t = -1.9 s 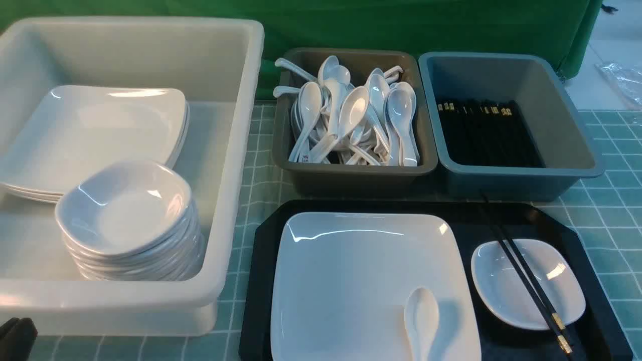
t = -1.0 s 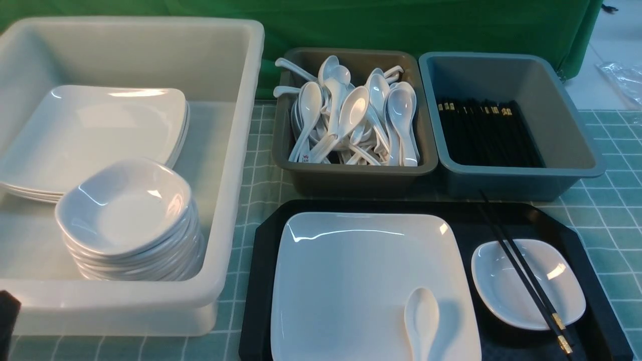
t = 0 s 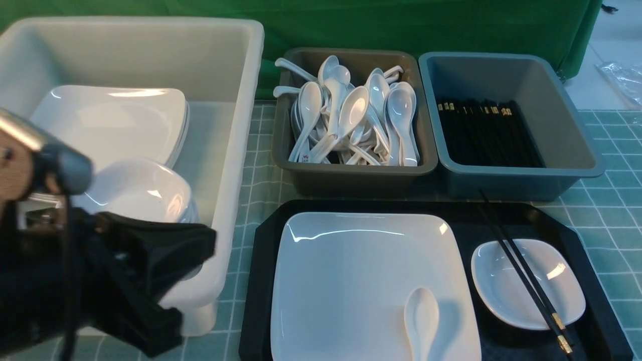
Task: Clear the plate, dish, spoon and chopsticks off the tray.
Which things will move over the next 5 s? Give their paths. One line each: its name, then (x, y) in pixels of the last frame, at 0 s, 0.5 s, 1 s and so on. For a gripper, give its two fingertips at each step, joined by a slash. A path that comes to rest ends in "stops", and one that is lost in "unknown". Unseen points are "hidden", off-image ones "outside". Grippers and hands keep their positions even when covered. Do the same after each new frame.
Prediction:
black chopsticks: (528, 277) (528, 277) (528, 277) (528, 277) (528, 277) (533, 248) (513, 188) (491, 132) (491, 133) (491, 133) hidden
small white dish: (528, 284) (528, 284) (528, 284) (528, 284) (528, 284) (528, 284) (528, 284) (528, 284) (528, 284) (528, 284) (519, 252)
robot's left gripper: (213, 243)/(214, 244) (267, 269)/(268, 271) (289, 246)/(290, 247) (285, 247)/(286, 249) (283, 258)/(284, 260) (283, 258)/(284, 259) (272, 165)/(274, 166) (225, 208)/(227, 210) (214, 223)/(216, 225) stops
robot's right gripper: outside outside outside (539, 297)/(574, 286) (511, 294)/(544, 282) (528, 283)/(535, 279) (499, 85)/(507, 84) (490, 92)/(521, 93) (538, 173)/(558, 163) (496, 336)/(521, 301) (505, 327)/(515, 303)

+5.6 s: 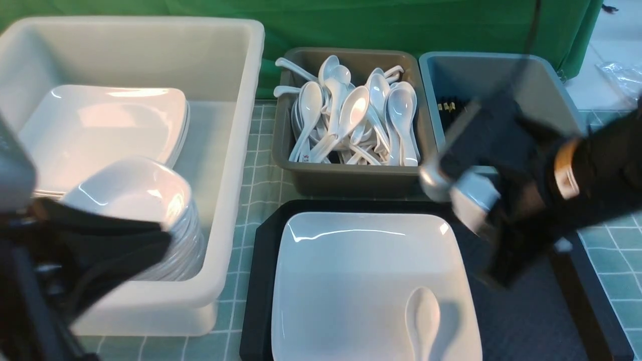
small white dish: (509, 214) hidden (120, 196) (120, 203) stops
white soup spoon: (422, 327) (422, 327) (422, 327) (422, 327) (422, 327) (422, 327) hidden (422, 327) (419, 232) (361, 102) (316, 94)
robot's left gripper: (150, 239)/(151, 241) outside outside outside (183, 309)/(184, 310) (375, 332)/(377, 333) (401, 343)/outside (404, 344)/(418, 353) (411, 268)/(425, 279) (347, 58)/(361, 62) (308, 73)/(338, 79)
robot's right gripper: (479, 230)/(482, 225) (148, 164)/(150, 157) (106, 213)/(109, 204) (152, 255)/(170, 206) (420, 228)/(428, 217) outside outside outside outside outside outside

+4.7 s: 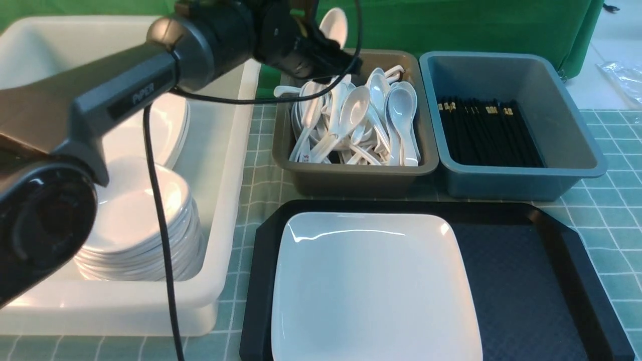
white soup spoon: (324, 58) (310, 117) stops
white square plate: (374, 293) (374, 293) (374, 293) (374, 293) (375, 291) (381, 290) (399, 281) (426, 257) (122, 42) (86, 109) (86, 125)
robot's left gripper: (321, 67)/(334, 70) (300, 69)/(331, 76) (349, 252)/(349, 253) (306, 346)/outside (301, 333)/outside (302, 341)/(295, 360) (355, 360)/outside (348, 303)/(348, 308) (91, 68)/(93, 72) (99, 121)/(100, 123) (110, 135)/(113, 140)
robot's right gripper: outside outside outside outside outside outside outside outside (631, 168)/(634, 166) (629, 174)/(631, 172) (613, 208)/(615, 206)

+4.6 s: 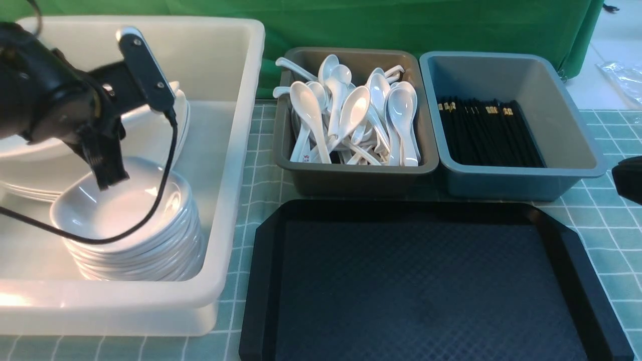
white square plate: (85, 122) (86, 125) (90, 131) (92, 136) stops
robot's left gripper: (103, 126)/(104, 128) (108, 132)/(115, 143) (92, 93)/(126, 133) (118, 82)/(126, 87) (67, 179)/(68, 180) (71, 213)/(73, 214) (72, 214)/(73, 215) (72, 215)/(73, 216) (72, 215)/(74, 216) (57, 214)/(59, 215) (3, 323)/(5, 323)
robot's right gripper: (628, 176)/(631, 174) (610, 211)/(613, 210) (605, 220)/(607, 219) (608, 225)/(610, 223) (609, 231)/(614, 226) (618, 223)/(627, 217) outside outside outside stops

